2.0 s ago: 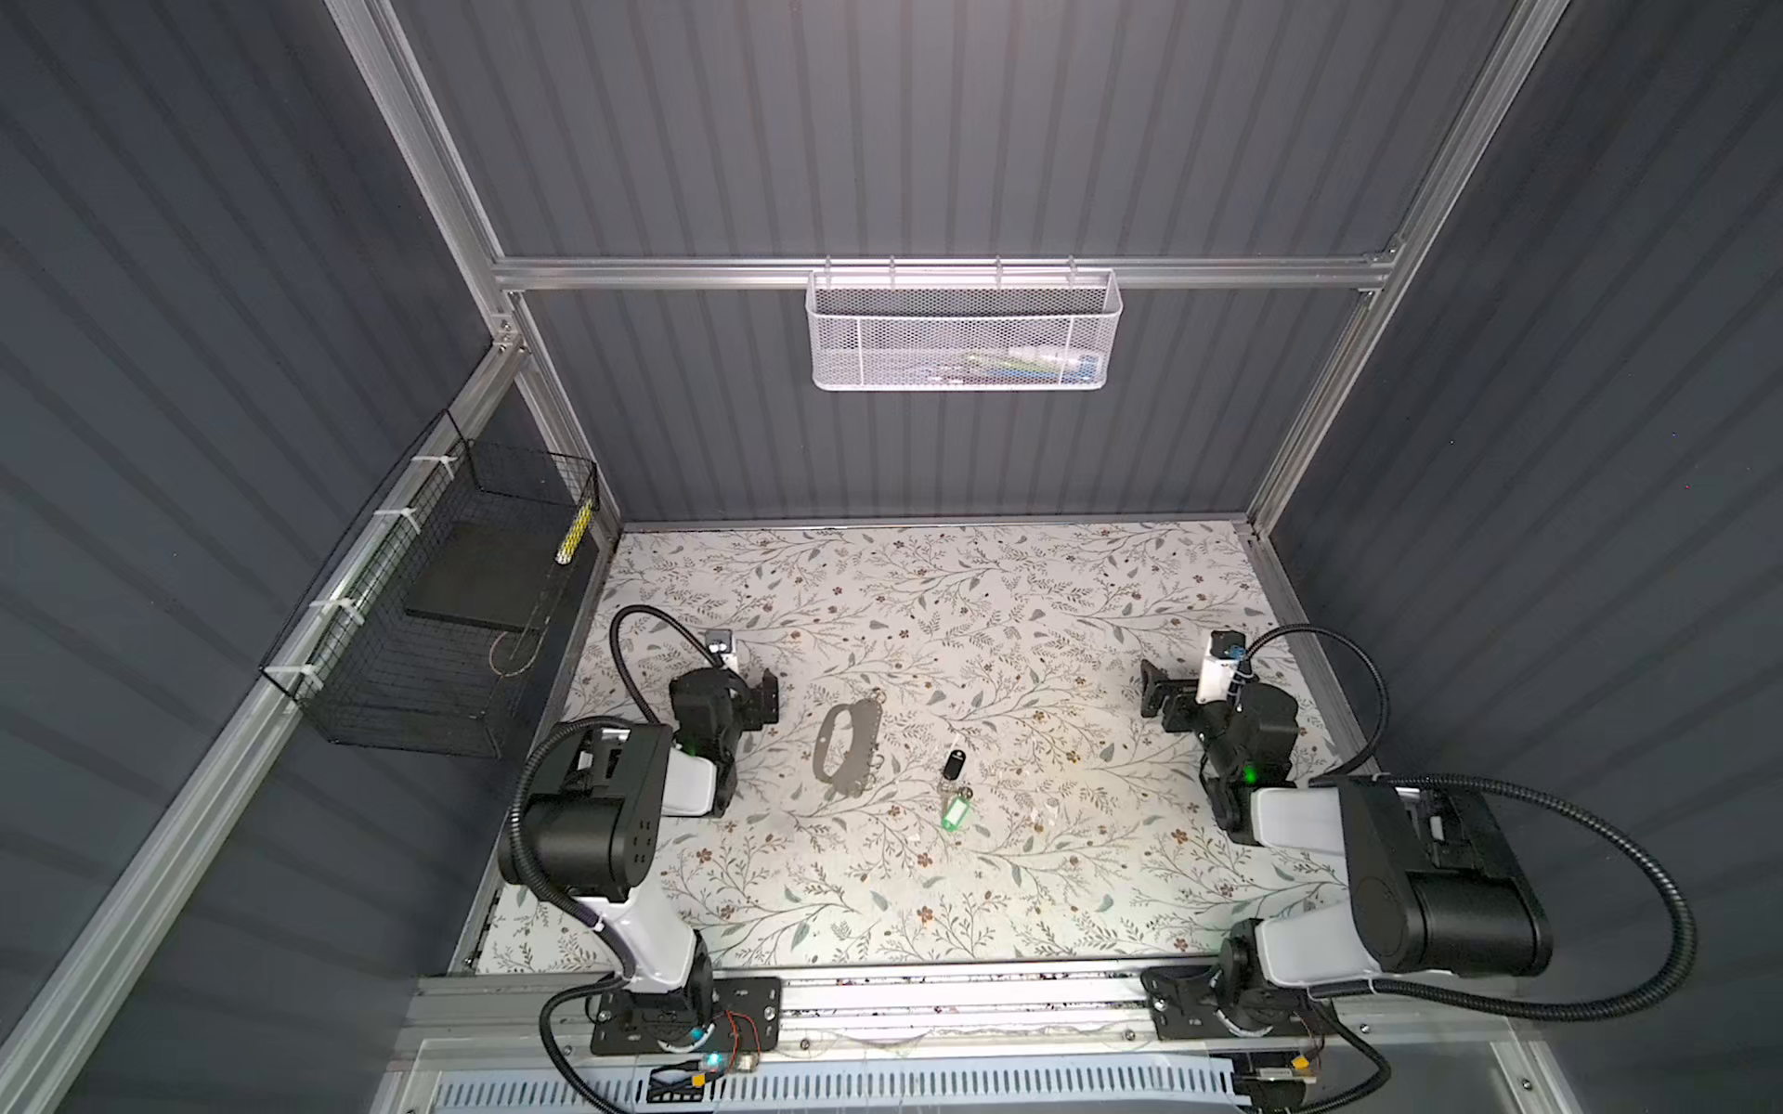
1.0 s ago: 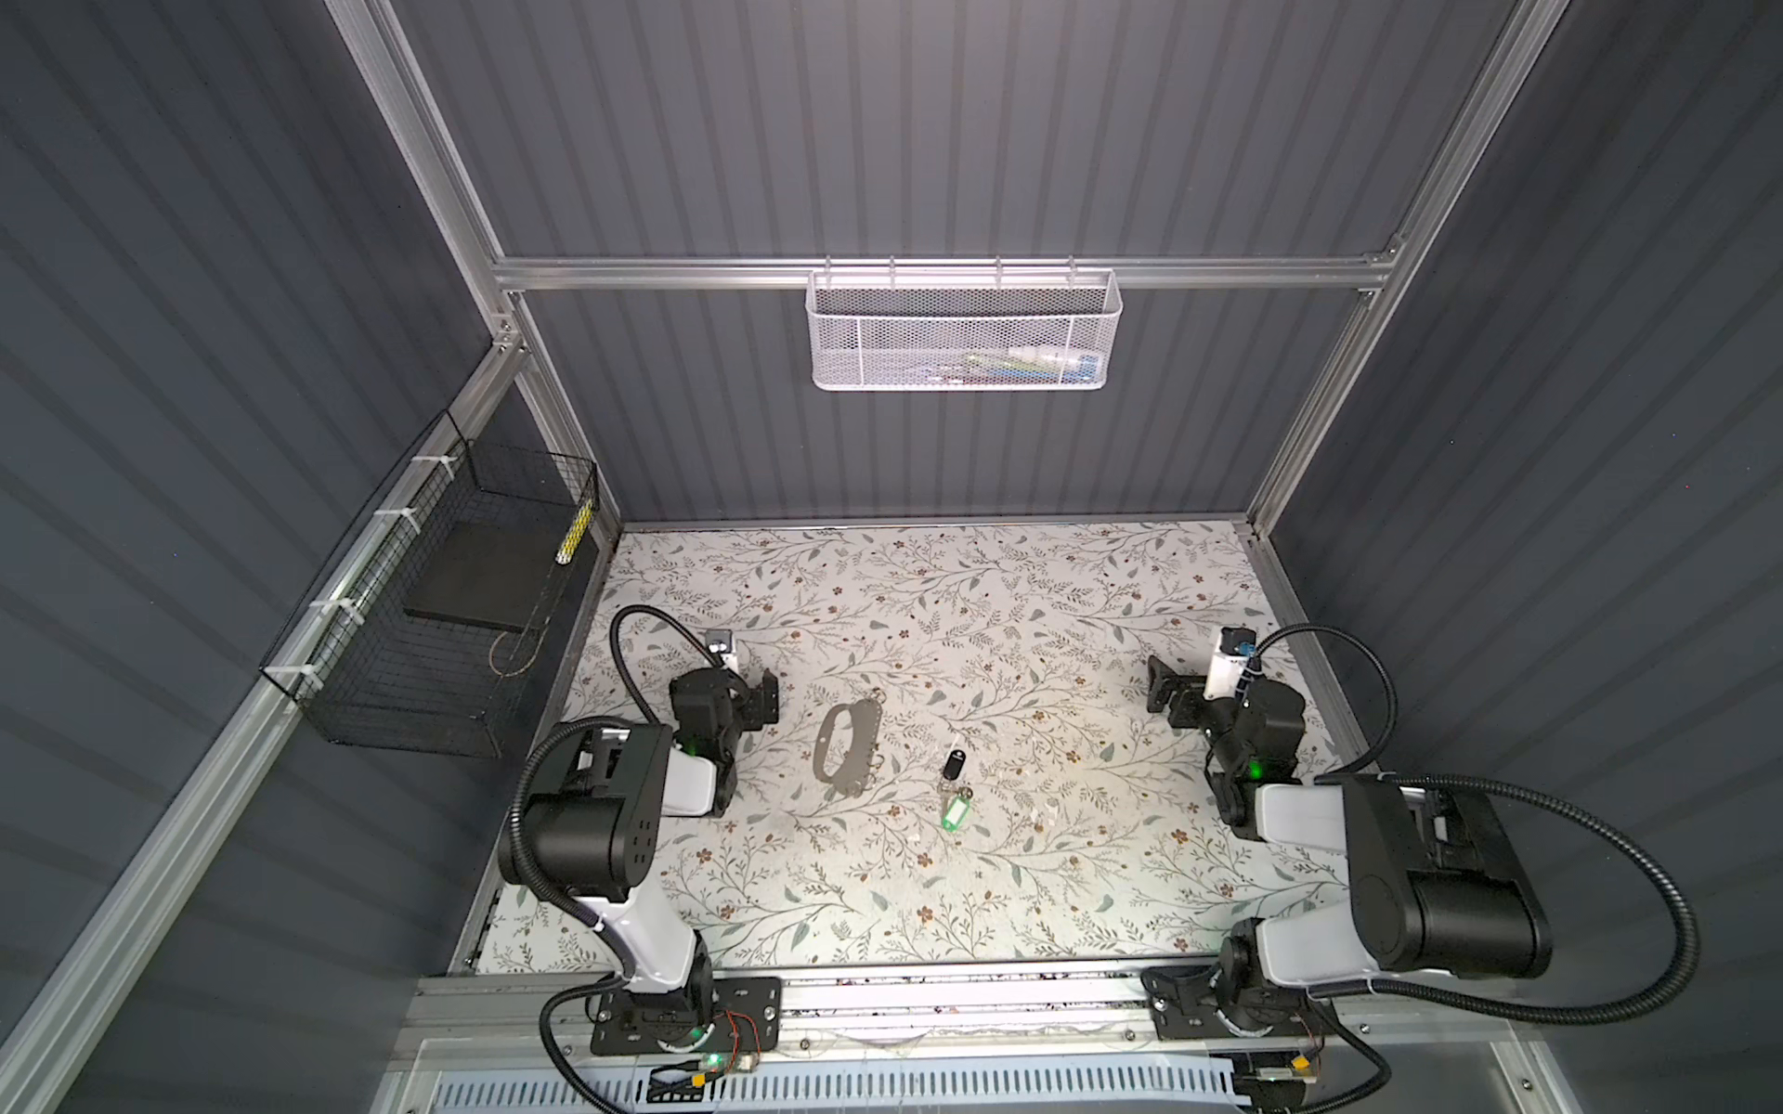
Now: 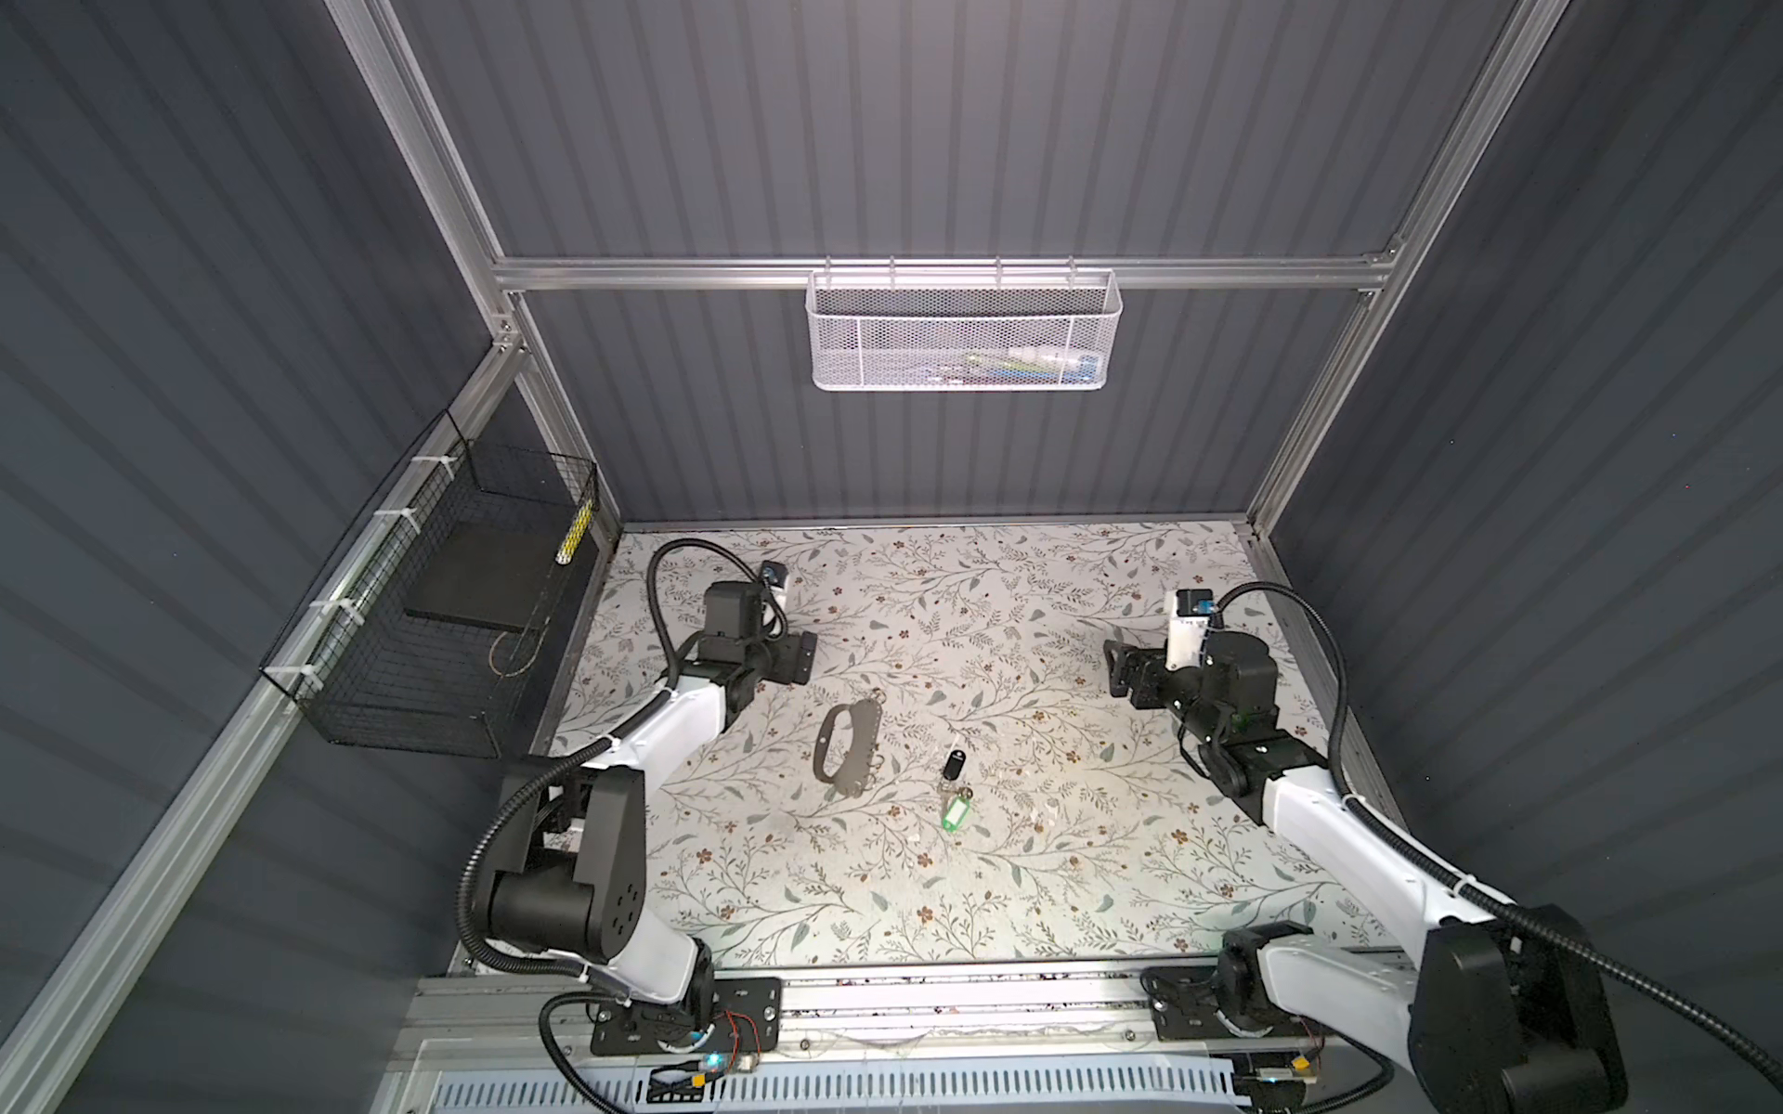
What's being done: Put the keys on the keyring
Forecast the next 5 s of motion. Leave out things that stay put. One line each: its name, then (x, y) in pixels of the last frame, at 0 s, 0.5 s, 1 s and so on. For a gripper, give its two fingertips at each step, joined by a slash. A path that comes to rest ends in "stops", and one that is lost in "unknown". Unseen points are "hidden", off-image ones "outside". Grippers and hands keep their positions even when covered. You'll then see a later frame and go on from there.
robot's left gripper: (751, 628)/(809, 642) (828, 650)/(850, 666) (852, 675)/(860, 685) (857, 689)/(862, 695) (859, 686)/(866, 695) (857, 679)/(864, 687) (863, 681)/(869, 690) (862, 682)/(870, 692) (864, 691)/(871, 700) stops
robot's right gripper: (1107, 644)/(1163, 643) (1044, 687)/(1079, 690) (1039, 699)/(1074, 707) (1029, 698)/(1062, 705) stops

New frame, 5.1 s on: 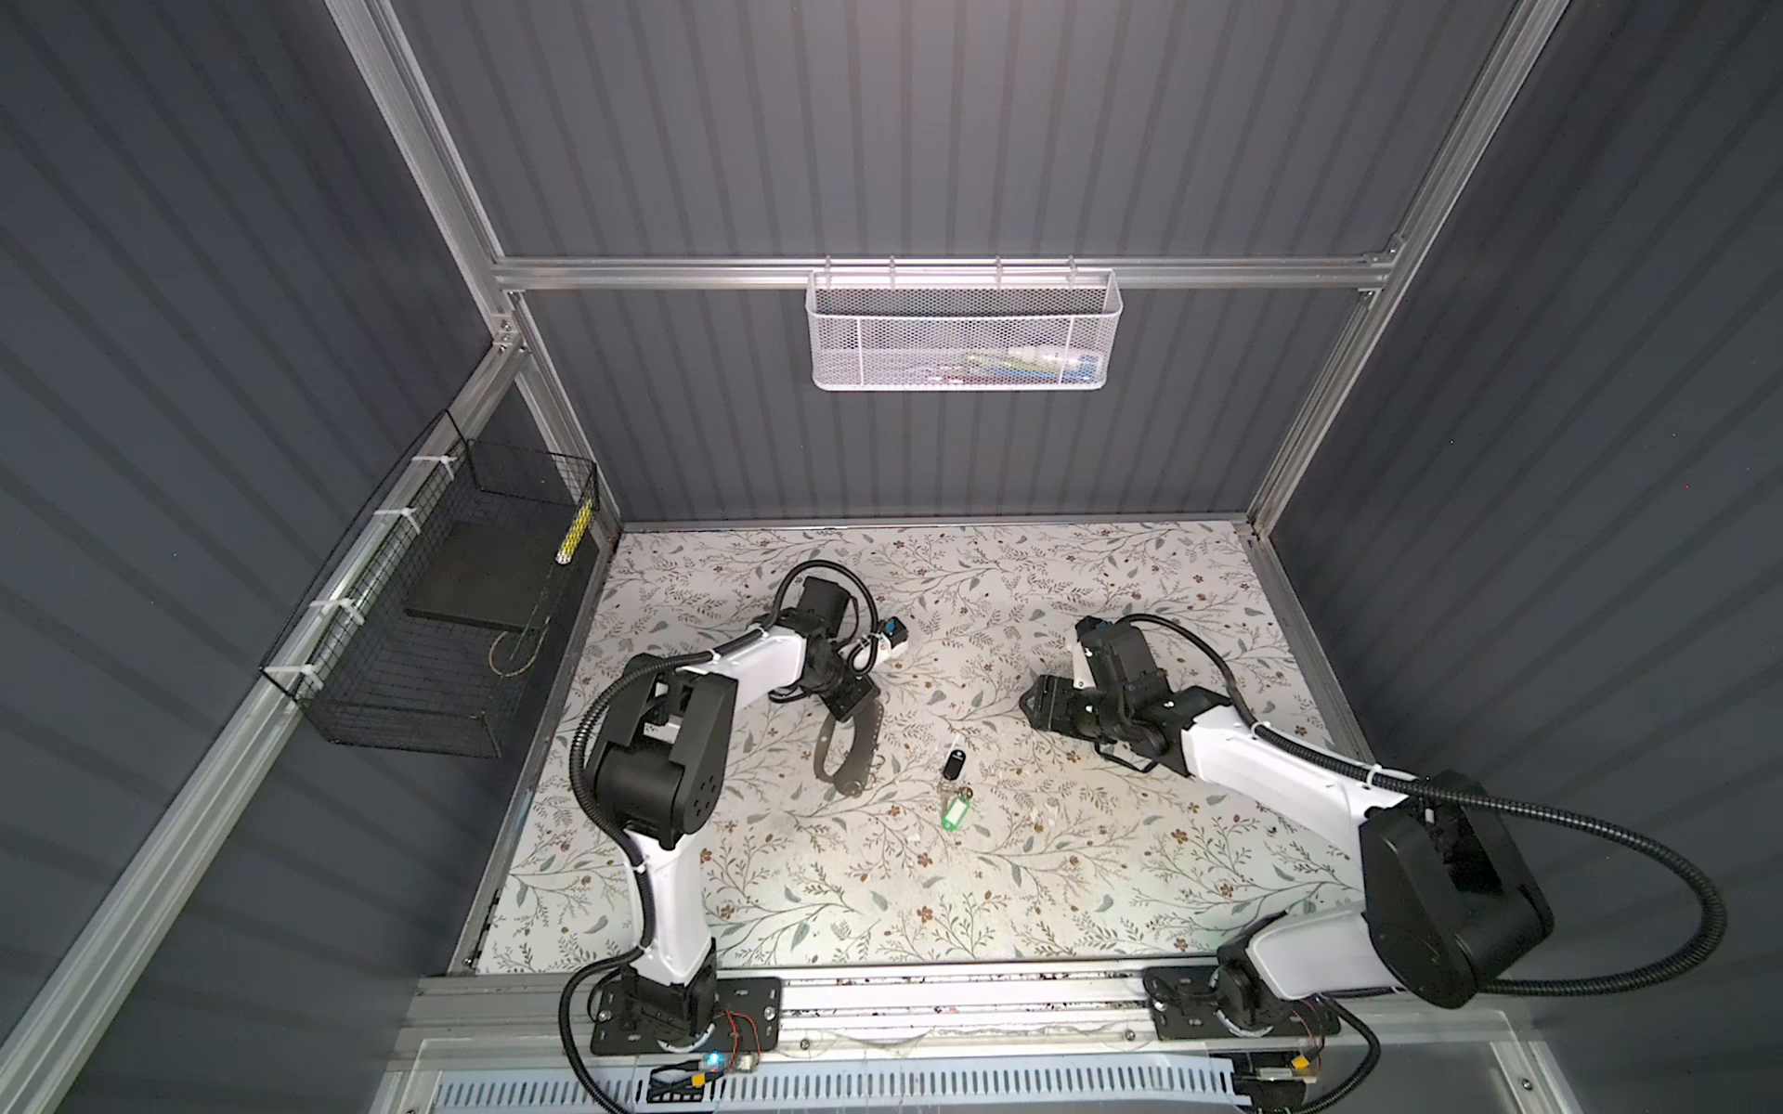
grey metal keyring plate: (850, 741) (866, 719) (917, 693) (953, 699) (971, 743) (988, 739) stops
robot's left gripper: (870, 699)/(870, 700) (889, 676)/(889, 676) (924, 637)/(924, 637) (958, 654)/(958, 654) (990, 681)/(990, 682) (1006, 687)/(1006, 687) (1010, 690)/(1010, 690) (1013, 692)/(1013, 693) (1017, 675)/(1012, 706) (1002, 680)/(1001, 704) (995, 684)/(995, 698)
robot's right gripper: (1022, 702)/(1058, 710) (1019, 700)/(1055, 705) (1015, 682)/(1043, 664) (1028, 693)/(1040, 670) (1031, 685)/(1038, 666) (1028, 700)/(1034, 681) (1021, 703)/(1025, 690) (1023, 699)/(1026, 690) (1023, 698)/(1024, 696) stops

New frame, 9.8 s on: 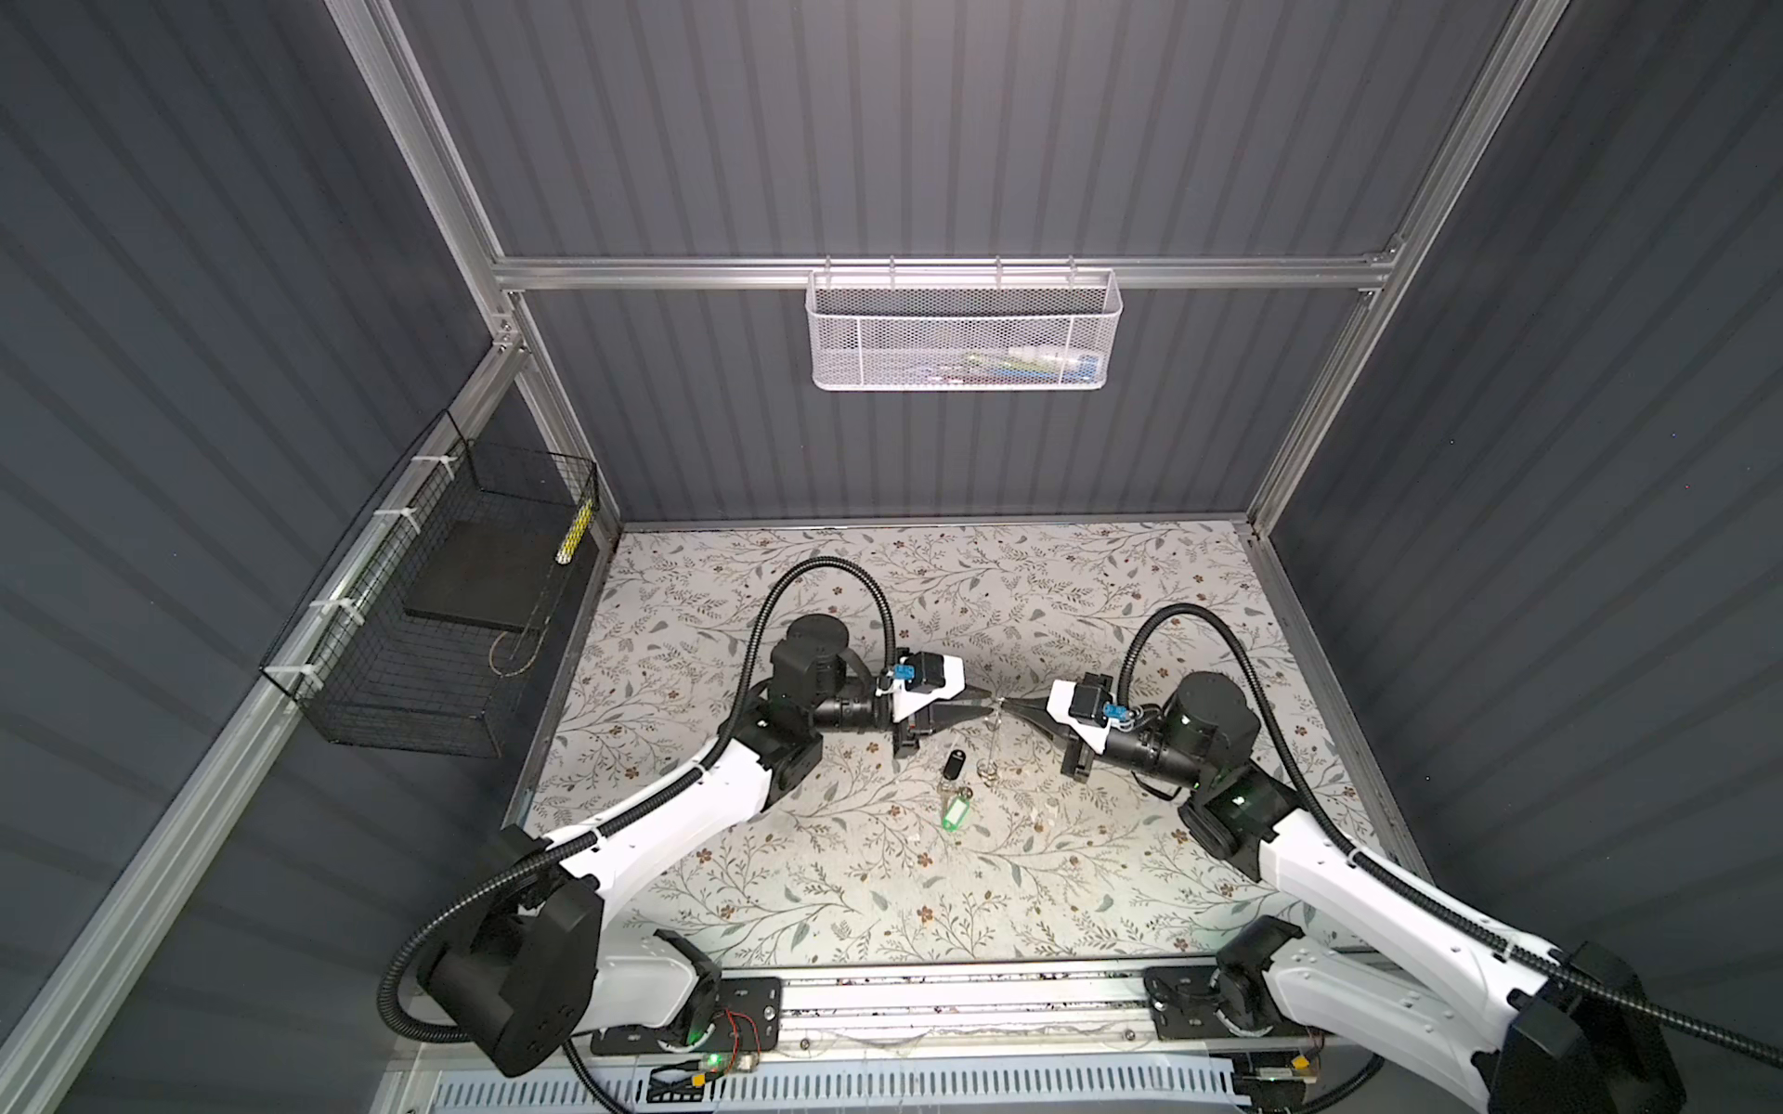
grey metal keyring plate: (992, 741) (992, 744) (989, 746) (990, 747) (991, 748) (992, 749) (900, 693) (891, 707) (886, 713) stops
robot's left gripper: (989, 695)/(991, 708) (994, 699)/(994, 706) (995, 700)/(995, 706) (995, 702)/(995, 706) (993, 692)/(993, 692) (984, 693)/(984, 693) (905, 655)/(905, 655) (873, 674)/(873, 674) stops
robot's right gripper: (1003, 704)/(1003, 703) (1000, 706)/(1001, 705) (999, 709)/(999, 708) (999, 709)/(999, 708) (1007, 711)/(1014, 688) (1022, 696)/(1034, 674) (1022, 728)/(1033, 713) (979, 752)/(990, 741) (965, 789)/(986, 779) (953, 790)/(980, 779) (979, 790)/(1007, 777)

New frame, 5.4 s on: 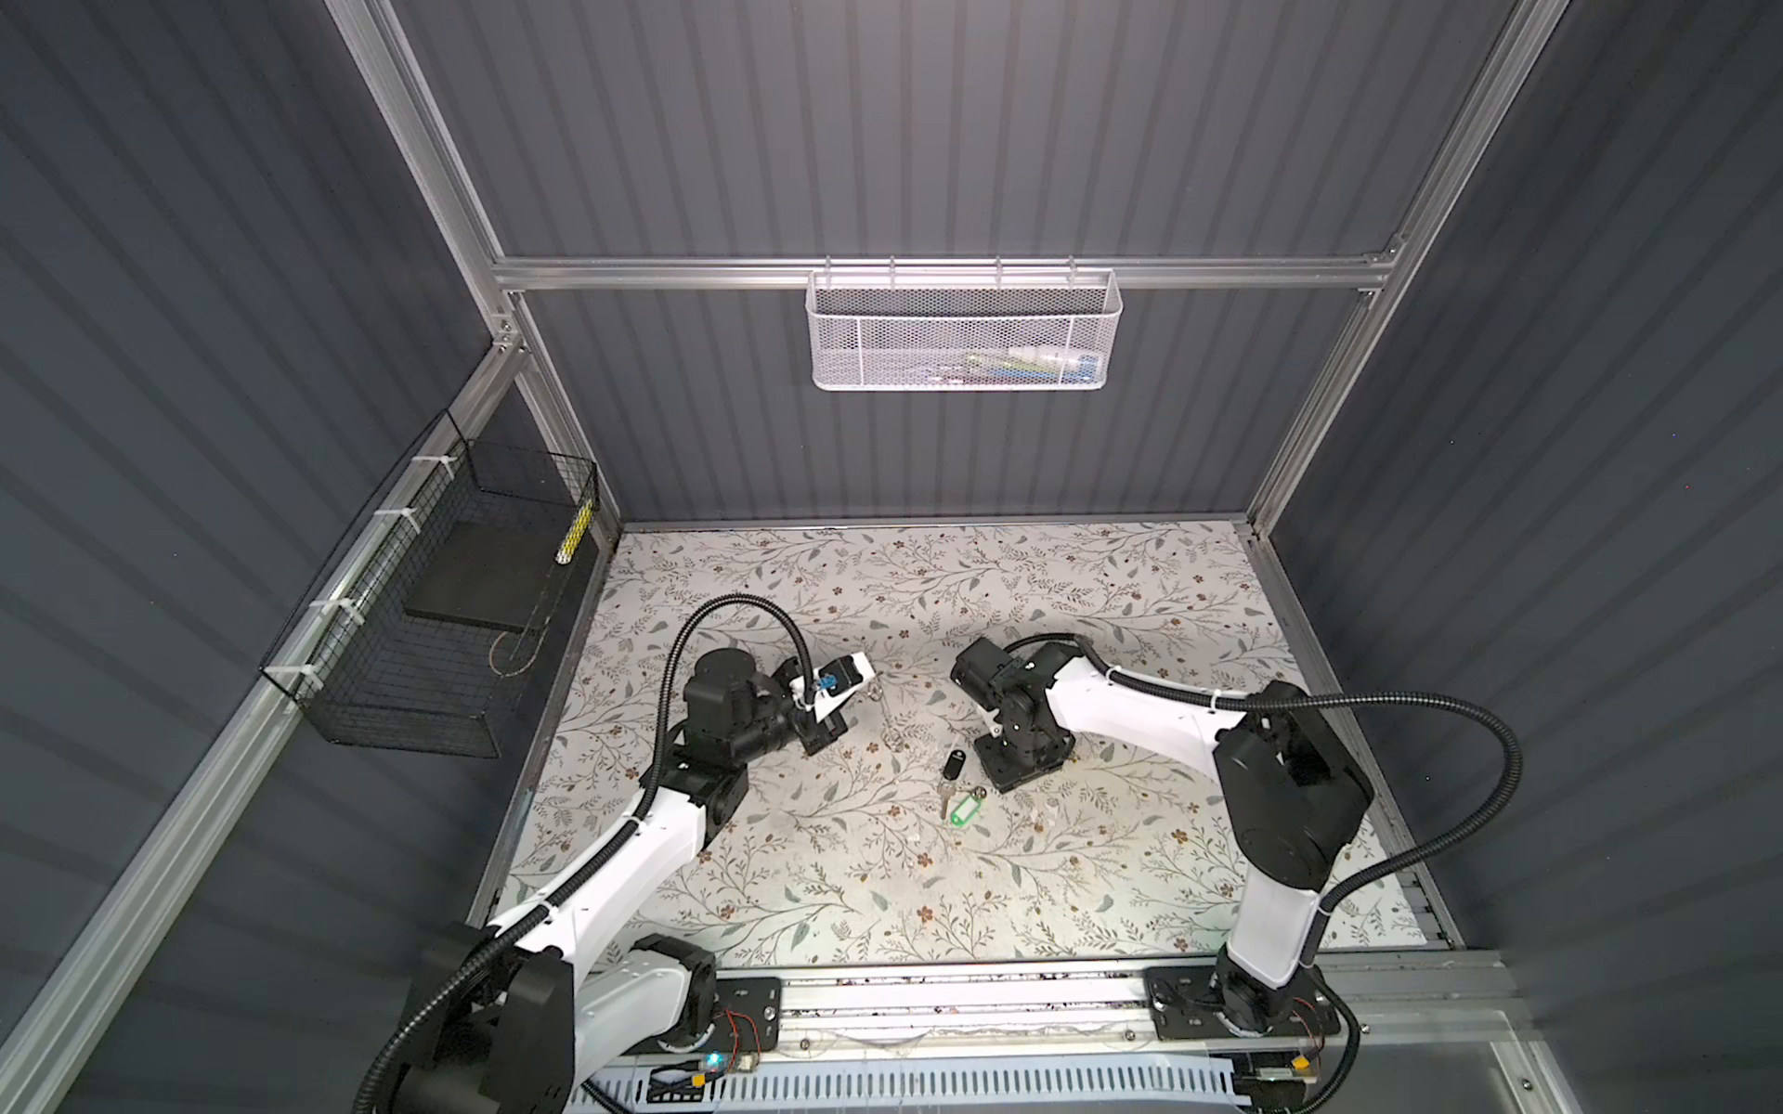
robot's right gripper: (1000, 783)/(1026, 772) (974, 801)/(1003, 788) (979, 806)/(1007, 792) (1024, 801)/(1051, 782) (974, 795)/(996, 781) (979, 802)/(994, 792) stops

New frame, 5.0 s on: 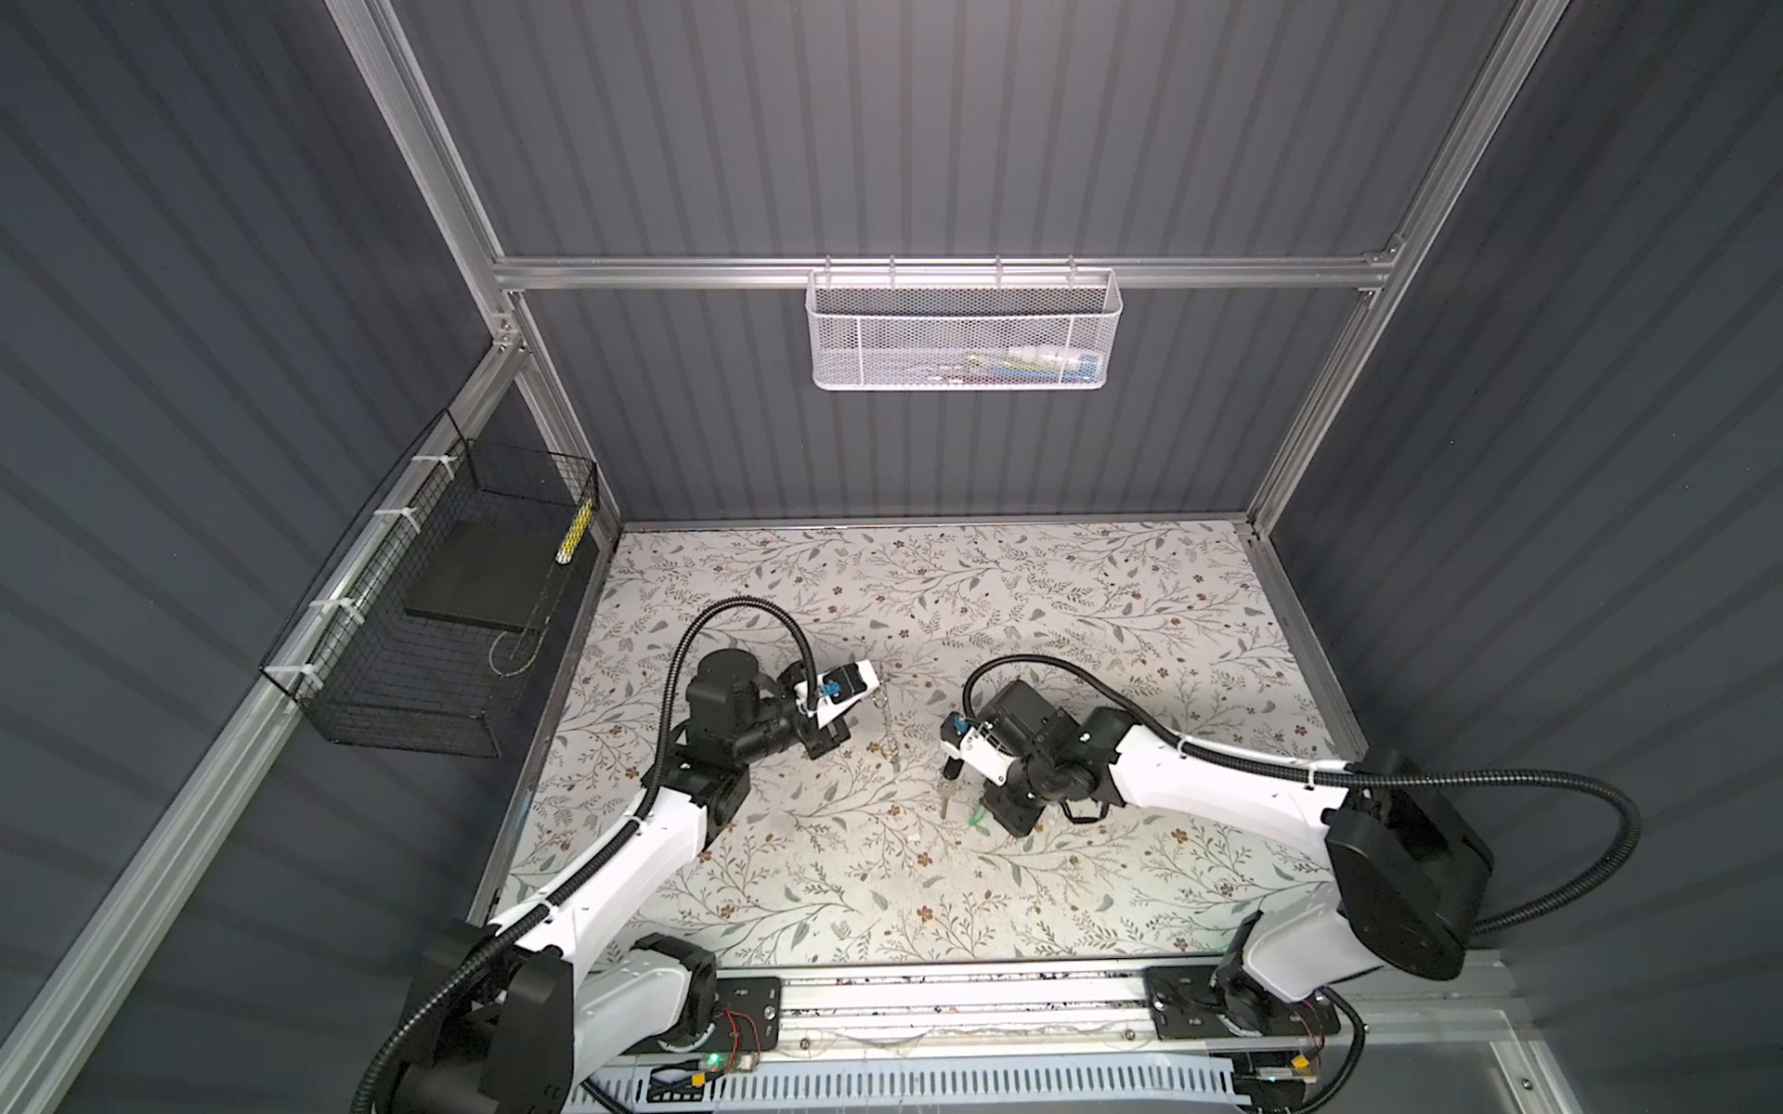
grey metal keyring plate: (886, 724) (921, 762) (933, 783) (940, 786) (946, 791) (954, 803) (960, 806) (958, 805) (957, 803) (963, 790) (972, 777)
key with green tag: (984, 813) (997, 794) (1006, 771) hidden hidden hidden hidden hidden hidden hidden (995, 738)
robot's left gripper: (877, 683)/(877, 683) (910, 717)/(910, 718) (930, 741)/(930, 741) (940, 750)/(940, 750) (952, 764)/(952, 764) (961, 773)/(961, 774) (961, 775)/(961, 775) (961, 775)/(961, 775) (961, 770)/(961, 771) (971, 750)/(971, 750) (984, 727)/(984, 727)
robot's right gripper: (991, 800)/(991, 800) (992, 785)/(992, 785) (1013, 768)/(1013, 768) (1009, 762)/(1009, 762) (995, 761)/(995, 760) (985, 766)/(985, 765) (979, 776)/(979, 775) (979, 779)/(979, 779) (984, 775)/(984, 774) (979, 758)/(981, 743) (1008, 753)/(1018, 725)

